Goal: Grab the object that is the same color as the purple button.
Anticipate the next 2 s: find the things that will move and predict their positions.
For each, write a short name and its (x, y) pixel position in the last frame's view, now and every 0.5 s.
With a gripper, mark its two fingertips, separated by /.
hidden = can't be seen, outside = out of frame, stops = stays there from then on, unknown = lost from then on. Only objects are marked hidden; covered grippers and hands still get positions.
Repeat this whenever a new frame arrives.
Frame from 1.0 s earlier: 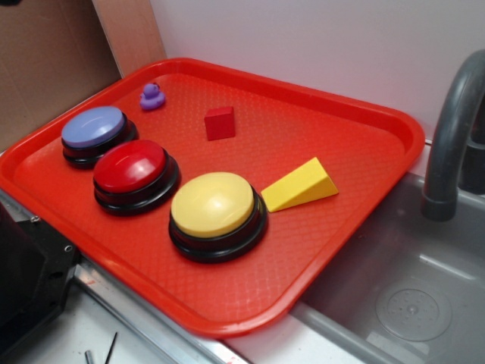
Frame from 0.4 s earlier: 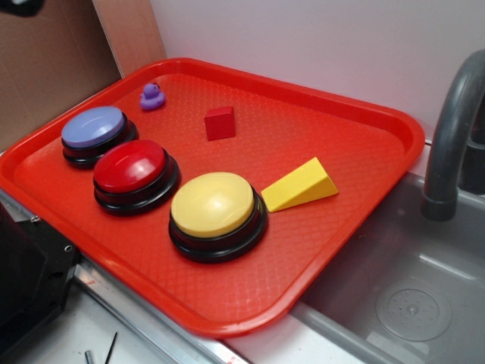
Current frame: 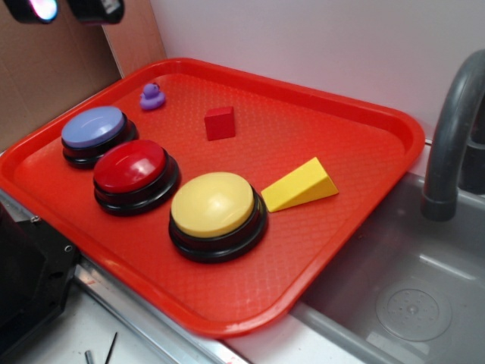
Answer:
robot's right gripper: (52, 21)/(107, 20) (86, 40)/(142, 32) (102, 67)/(155, 60) (124, 88)/(173, 83) (133, 103)/(178, 98)

